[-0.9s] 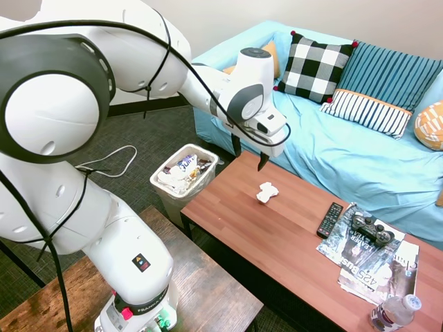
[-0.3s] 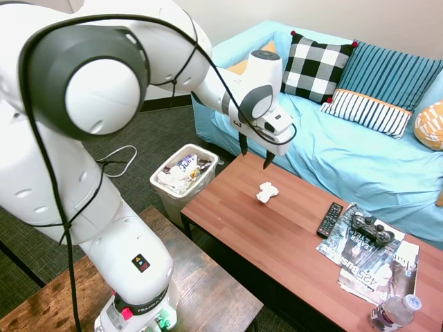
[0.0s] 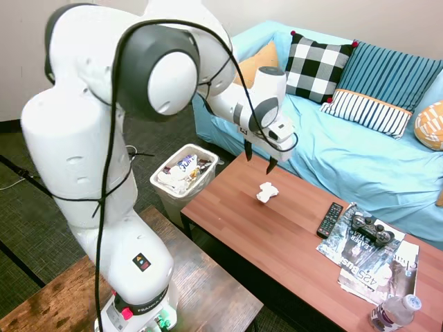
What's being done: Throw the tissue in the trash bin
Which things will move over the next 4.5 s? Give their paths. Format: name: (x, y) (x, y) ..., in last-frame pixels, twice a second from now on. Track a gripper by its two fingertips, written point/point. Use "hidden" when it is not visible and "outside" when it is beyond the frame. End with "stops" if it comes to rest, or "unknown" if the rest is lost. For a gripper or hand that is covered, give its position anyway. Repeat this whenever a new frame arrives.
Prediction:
crumpled white tissue: (267, 192) (267, 192) (267, 192) (267, 192) (267, 193) (267, 194) (260, 179) (218, 145) (187, 144) (180, 151)
gripper: (268, 171)/(251, 159) (272, 185)/(257, 174) (273, 194)/(259, 183) (274, 195)/(261, 185) (273, 193)/(263, 185) (271, 192)/(267, 188) (263, 172)/(262, 172) (211, 133)/(210, 133) (183, 138)/(183, 138) (182, 148)/(180, 147)

